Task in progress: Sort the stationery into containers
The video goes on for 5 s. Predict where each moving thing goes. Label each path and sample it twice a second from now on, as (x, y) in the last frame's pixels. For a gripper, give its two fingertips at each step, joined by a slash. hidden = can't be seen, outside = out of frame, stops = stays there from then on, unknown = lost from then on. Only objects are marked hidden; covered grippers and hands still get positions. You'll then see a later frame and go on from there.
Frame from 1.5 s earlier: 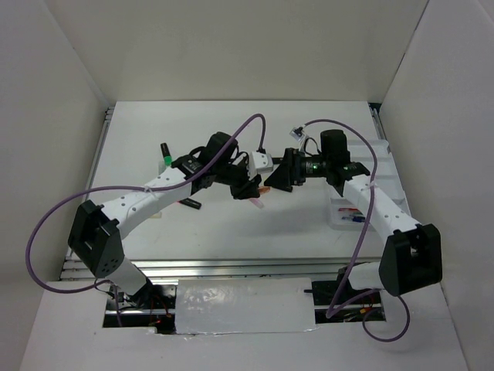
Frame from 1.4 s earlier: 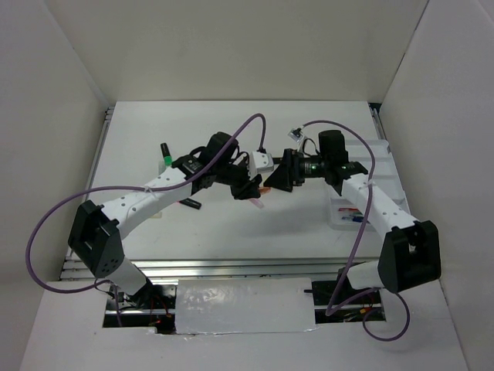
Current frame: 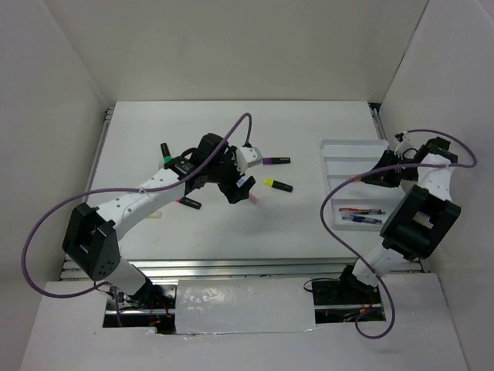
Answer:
orange correction tape: (362, 179) (357, 183) (340, 188) stops
green correction tape: hidden (140, 200) (140, 200) (141, 200) (147, 193) (153, 187) (172, 178) (233, 181) (244, 182) (277, 170) (312, 161)
robot's left gripper: (237, 175)/(248, 195) (200, 162)/(217, 174) (151, 164)/(171, 172) (124, 190)/(144, 195) (129, 198)/(146, 196) (138, 199)/(145, 197) (173, 169)/(179, 168) (233, 180)/(237, 183) (241, 183)/(245, 187) (240, 181)/(244, 185) (225, 172)/(243, 186)
robot's right gripper: (362, 179)/(364, 180) (358, 182)/(362, 184) (352, 178)/(363, 182) (335, 174)/(346, 173) (332, 177)/(344, 176) (332, 177)/(343, 176) (301, 168)/(310, 167) (259, 156)/(266, 158) (246, 165)/(253, 167) (246, 175)/(247, 175) (331, 155)/(332, 156)

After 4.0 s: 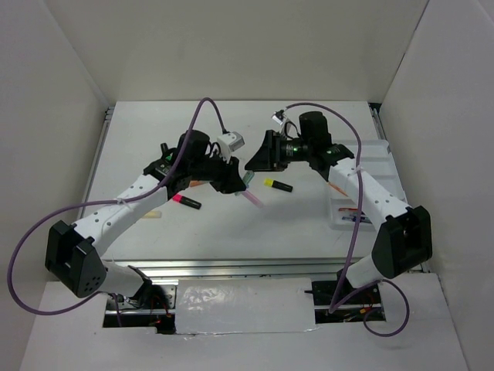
green correction tape: (245, 182) (281, 169) (315, 162) (344, 173) (364, 186) (371, 195) (374, 196) (374, 196) (374, 196) (374, 196) hidden
blue correction tape: (239, 180) (239, 180) (239, 180) (239, 180) (239, 180) (239, 180) (239, 180) (239, 180) (237, 177) (234, 171) (245, 172)
robot's left gripper: (241, 182)/(245, 186) (239, 181)/(244, 185) (223, 172)/(242, 186) (223, 171)/(242, 184) (221, 166)/(240, 177) (222, 159)/(242, 167) (224, 149)/(230, 163) (234, 164)/(233, 180) (238, 171)/(236, 186) (235, 171)/(235, 177) (248, 159)/(250, 167)
robot's right gripper: (245, 167)/(251, 169) (247, 174)/(248, 174) (348, 158)/(350, 159) (369, 174)/(371, 176) (365, 174)/(373, 178) (365, 167)/(377, 171) (354, 165)/(366, 167) (351, 167)/(363, 168) (349, 169)/(360, 171) (338, 168)/(348, 168) (292, 171)/(304, 171)

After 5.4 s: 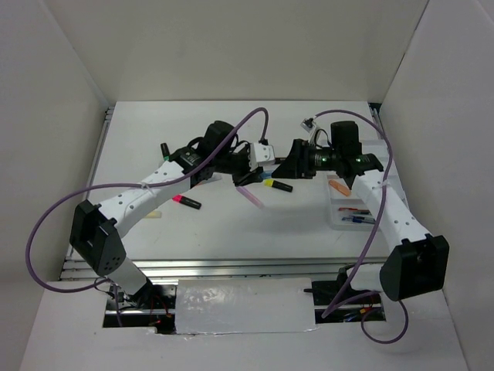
blue correction tape: (262, 175) (295, 172) (331, 174) (364, 190) (354, 188) (344, 196) (344, 196) (344, 196) (344, 196) (344, 196) hidden
robot's left gripper: (261, 171)/(263, 180) (263, 173)/(265, 182) (249, 167)/(258, 191) (245, 163)/(256, 185) (231, 159)/(246, 177) (229, 163)/(242, 180) (257, 165)/(263, 181) (270, 168)/(273, 183) (268, 177)/(270, 190) (272, 186)/(272, 193) (272, 195)/(274, 200)
robot's right gripper: (272, 174)/(281, 175) (272, 178)/(273, 178) (346, 174)/(347, 174) (369, 192)/(371, 193) (357, 185)/(362, 187) (358, 179)/(372, 182) (347, 171)/(360, 170) (347, 175)/(362, 172) (344, 177)/(358, 172) (344, 178)/(358, 172) (329, 195)/(339, 184)

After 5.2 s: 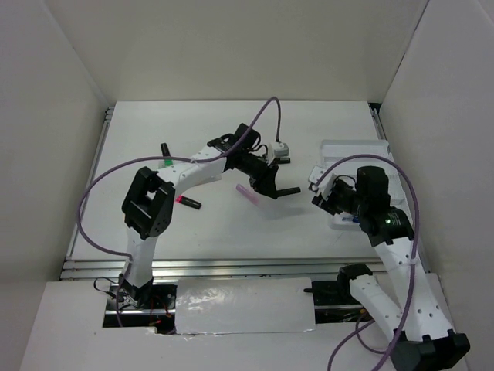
black highlighter with yellow cap: (286, 192) hidden hidden hidden hidden hidden (342, 159) hidden (340, 166) stops
robot's left gripper: (276, 193)/(278, 198) (282, 198)/(284, 202) (284, 200)/(285, 204) (277, 190)/(283, 199) (254, 175)/(263, 182) (242, 169)/(252, 174) (241, 168)/(250, 174) (234, 167)/(244, 171) (236, 154)/(251, 164) (259, 149)/(268, 158) (268, 157)/(275, 166)
robot's right gripper: (314, 197)/(320, 185) (289, 203)/(291, 191) (289, 203)/(289, 195) (307, 190)/(307, 187) (361, 165)/(361, 161) (353, 153)/(353, 150) (348, 161)/(348, 158) (345, 159)/(345, 157) (346, 162)/(345, 153) (346, 145)/(348, 135) (338, 153)/(341, 143)

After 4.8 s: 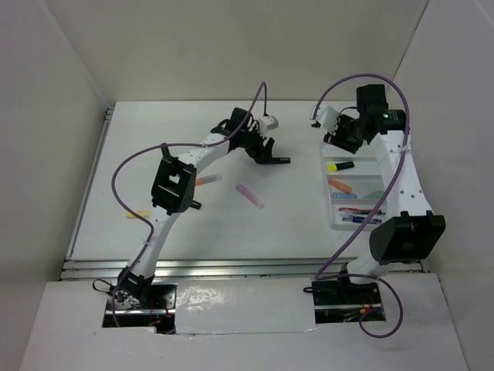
black highlighter with purple cap: (276, 161) (276, 159) (278, 176) hidden hidden hidden hidden hidden hidden (343, 169) (343, 172)
robot's left gripper: (265, 152)/(273, 162) (267, 160)/(271, 167) (270, 179)/(273, 182) (282, 178)/(285, 180) (285, 181)/(286, 182) (276, 172)/(283, 176) (270, 170)/(279, 174) (271, 168)/(279, 173) (266, 163)/(274, 166) (254, 153)/(263, 156) (204, 158)/(213, 172)
robot's right gripper: (340, 146)/(344, 136) (336, 156)/(339, 146) (309, 175)/(310, 166) (290, 189)/(288, 178) (290, 183)/(288, 177) (322, 171)/(321, 167) (366, 157)/(366, 153) (360, 157)/(359, 154) (344, 161)/(344, 158) (345, 167)/(344, 160) (336, 161)/(336, 151)

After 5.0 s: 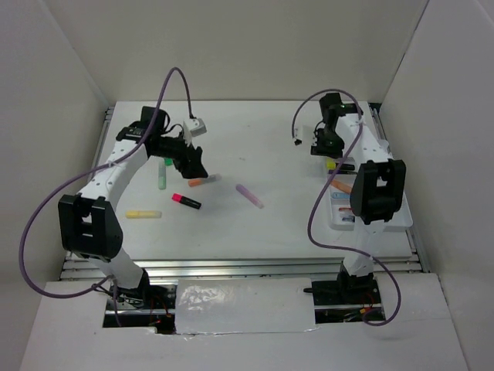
black highlighter with pink cap: (187, 202) (187, 202) (187, 202) (193, 198) (211, 200) hidden hidden hidden hidden (340, 154) (341, 156)
robot's left gripper: (202, 161)/(209, 175) (183, 197)/(183, 211) (177, 190)/(177, 205) (180, 194)/(181, 201) (202, 199)/(203, 204) (231, 193)/(232, 194) (241, 193)/(242, 194) (239, 186)/(242, 190) (239, 184)/(242, 188) (238, 183)/(242, 187) (236, 181)/(240, 185)
robot's right gripper: (334, 158)/(334, 149) (307, 166)/(311, 155) (298, 186)/(304, 171) (282, 201)/(287, 180) (265, 198)/(268, 178) (249, 201)/(247, 182) (248, 192)/(247, 189) (304, 164)/(305, 160) (347, 151)/(347, 148) (345, 155)/(345, 152) (345, 158)/(345, 155)

